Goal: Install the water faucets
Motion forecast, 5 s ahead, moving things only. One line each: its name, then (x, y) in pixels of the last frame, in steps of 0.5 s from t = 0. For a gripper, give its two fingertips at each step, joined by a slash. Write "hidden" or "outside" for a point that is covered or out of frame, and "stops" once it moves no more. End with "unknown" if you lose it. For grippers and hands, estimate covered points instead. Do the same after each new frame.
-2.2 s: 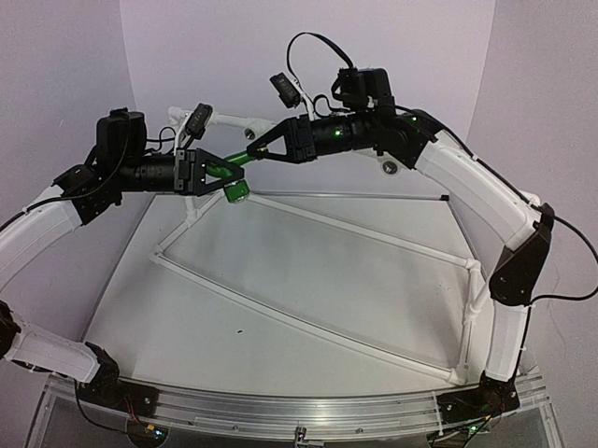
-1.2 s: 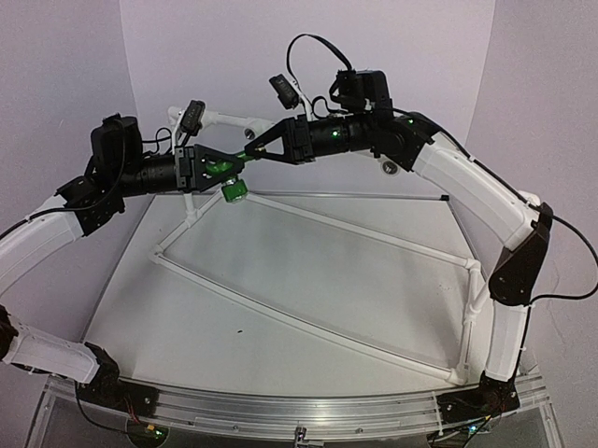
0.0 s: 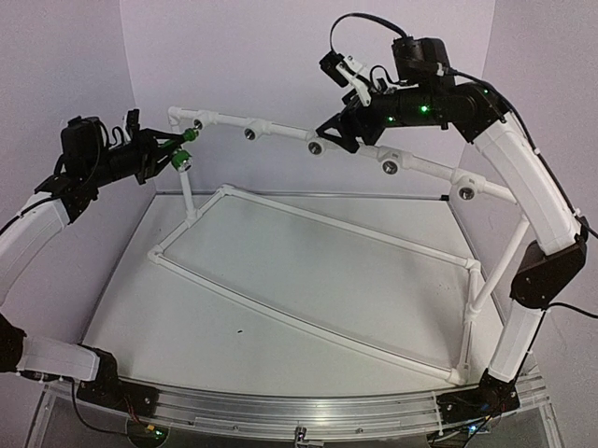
green water faucet: (180, 149) (169, 142) (173, 140) (179, 138) (185, 137) (188, 137) stops
left gripper: (185, 137)/(182, 143) (173, 132)/(171, 138) (175, 131)/(173, 137) (181, 129)/(179, 135) (186, 129)/(183, 135) (188, 129)/(185, 136) (189, 130)/(186, 136) stops
right gripper: (329, 120)/(316, 132) (350, 140)/(333, 162) (355, 140)/(339, 156) stops

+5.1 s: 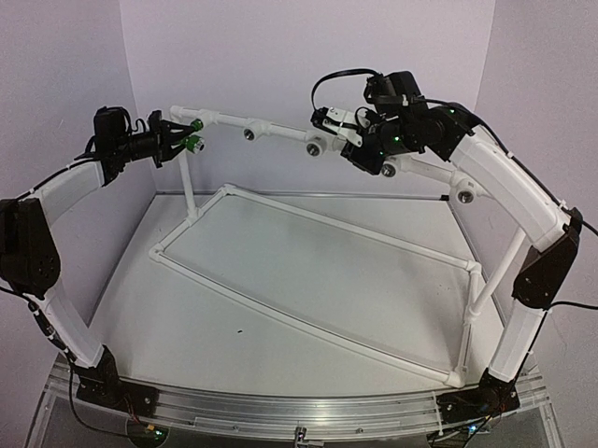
green water faucet: (192, 136) (190, 137) (190, 138) (191, 139) (191, 139) (191, 137) hidden hidden (188, 137) (200, 212) (204, 231)
left gripper: (193, 128)/(191, 134) (193, 128)/(190, 135) (195, 130)/(193, 136) (197, 132)/(196, 138) (196, 134)/(197, 140) (192, 133)/(196, 140) (188, 133)/(194, 141) (187, 133)/(193, 141) (185, 133)/(193, 142) (184, 148)/(199, 163) (192, 200)/(203, 207)
right gripper: (355, 142)/(341, 155) (355, 142)/(341, 155) (356, 142)/(342, 155) (356, 142)/(342, 155) (356, 142)/(342, 155) (357, 142)/(343, 155) (358, 142)/(344, 155) (358, 142)/(344, 155) (357, 143)/(343, 156) (355, 143)/(340, 160) (351, 142)/(333, 172)

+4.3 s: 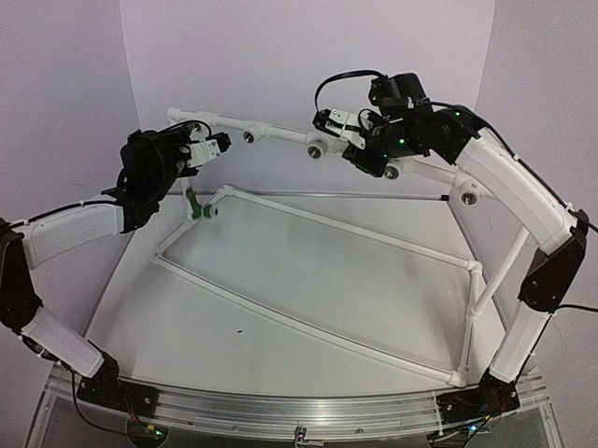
green water faucet: (199, 206) (203, 225) (207, 243) (207, 246) (207, 246) (205, 222) (201, 192) (201, 175) (206, 175) (210, 175) (217, 206)
left gripper: (181, 131)/(197, 148) (189, 183)/(202, 192) (197, 235)/(207, 236) (202, 238)/(218, 239) (200, 253)/(210, 253) (197, 231)/(200, 238) (195, 200)/(189, 216) (195, 184)/(185, 205) (199, 184)/(189, 206) (204, 185)/(193, 207) (211, 185)/(210, 199)
right gripper: (357, 143)/(343, 156) (352, 142)/(335, 168) (348, 142)/(328, 180) (351, 136)/(333, 181) (349, 143)/(335, 187) (316, 156)/(307, 198) (277, 169)/(273, 211) (251, 175)/(249, 213) (237, 172)/(235, 201) (224, 169)/(221, 189) (236, 198)/(234, 217)

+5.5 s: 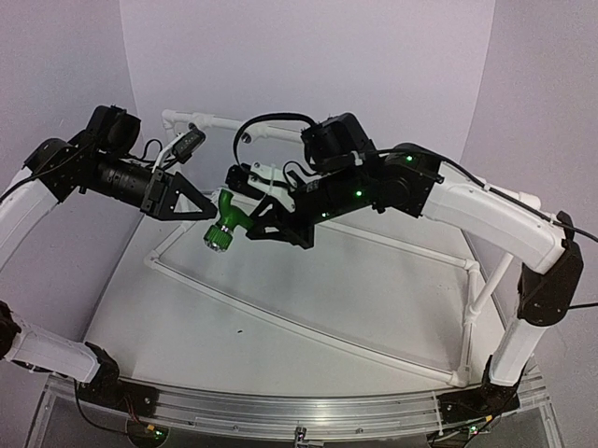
green water faucet: (226, 222) (221, 230) (218, 232) (206, 207) (173, 157) (156, 142) (165, 142) (182, 144) (181, 142) stops
left gripper: (216, 210)/(214, 216) (238, 217)/(234, 224) (241, 225)/(237, 232) (219, 196)/(216, 202) (179, 143)/(176, 150) (159, 128)/(157, 135) (167, 131)/(165, 137) (180, 134)/(180, 141) (179, 132)/(179, 139) stops
right gripper: (249, 219)/(247, 235) (246, 224)/(243, 239) (247, 220)/(241, 242) (274, 176)/(259, 223) (325, 124)/(304, 167) (349, 132)/(328, 162) (349, 140)/(331, 161) (341, 145)/(324, 168) (344, 139)/(325, 164) (346, 132)/(325, 161) (347, 135)/(329, 160)

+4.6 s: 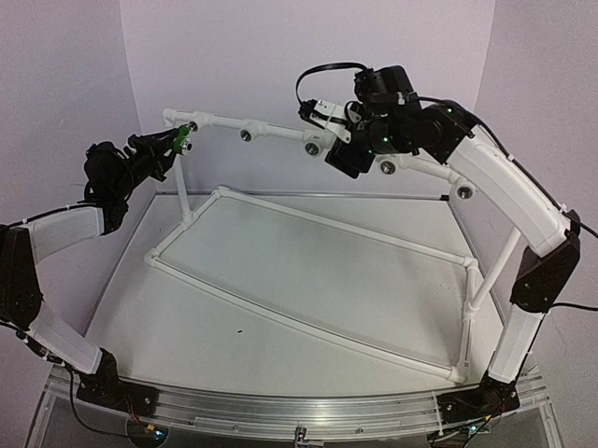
left gripper: (178, 130)/(178, 137) (180, 128)/(180, 136) (182, 126)/(182, 134) (183, 126)/(183, 134) (185, 128)/(185, 136) (186, 126)/(186, 133) (189, 125)/(188, 133) (191, 125)/(189, 133) (192, 126)/(189, 133) (194, 128)/(191, 134) (197, 130)/(195, 137)
right gripper: (346, 132)/(325, 161) (348, 135)/(330, 160) (350, 139)/(334, 159) (351, 142)/(337, 159) (352, 142)/(338, 159) (352, 142)/(338, 159) (353, 142)/(339, 159) stops

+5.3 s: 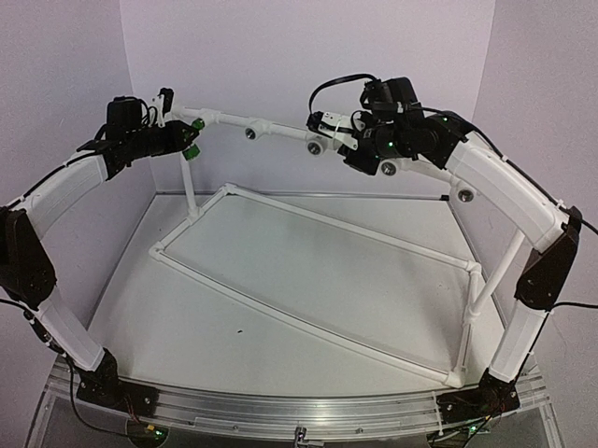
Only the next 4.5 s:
left gripper: (198, 132)/(197, 137) (195, 132)/(199, 138) (192, 132)/(199, 139) (191, 132)/(196, 140) (189, 133)/(195, 140) (186, 133)/(191, 141) (187, 133)/(187, 139) (191, 133)/(189, 139) (193, 126)/(190, 132) (193, 125)/(191, 132)

